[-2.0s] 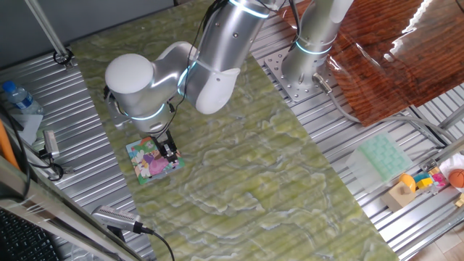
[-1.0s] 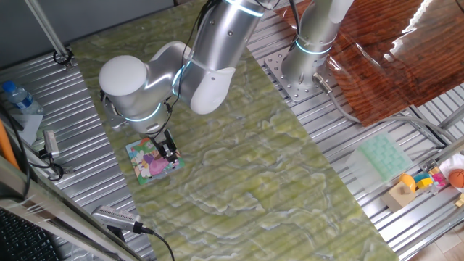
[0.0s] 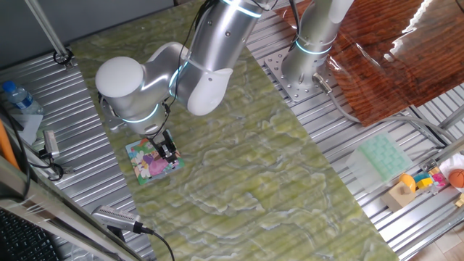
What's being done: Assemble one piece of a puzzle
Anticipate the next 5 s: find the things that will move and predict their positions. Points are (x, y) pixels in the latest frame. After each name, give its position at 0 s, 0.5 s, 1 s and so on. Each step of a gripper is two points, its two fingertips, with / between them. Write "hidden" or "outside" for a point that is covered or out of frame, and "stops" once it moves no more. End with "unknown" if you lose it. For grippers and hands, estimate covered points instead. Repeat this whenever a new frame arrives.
gripper: (173, 159)/(167, 148) (173, 159)/(167, 148) (173, 159)/(167, 148) (173, 159)/(167, 148) (173, 160)/(166, 148) (173, 160)/(166, 146) (174, 158)/(166, 144) (173, 156)/(168, 147) (174, 153)/(174, 153) (174, 155)/(174, 155) (175, 151)/(175, 151)

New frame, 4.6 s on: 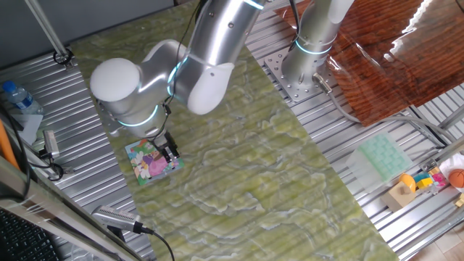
gripper: (174, 155)/(174, 155) (175, 151)/(175, 151) (174, 146)/(174, 146) (169, 145)/(169, 145) (168, 146)/(168, 146) (169, 146)/(169, 146) (169, 145)/(169, 145) (169, 146)/(169, 146) (165, 148)/(165, 148) stops

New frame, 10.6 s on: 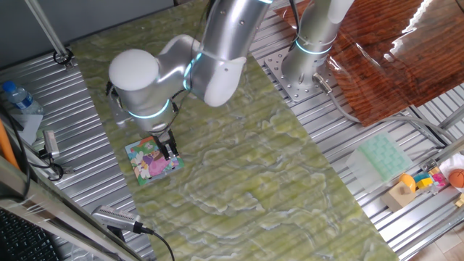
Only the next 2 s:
gripper: (169, 155)/(169, 155) (170, 154)/(170, 154) (170, 155)/(170, 155) (170, 154)/(170, 154) (173, 146)/(173, 146)

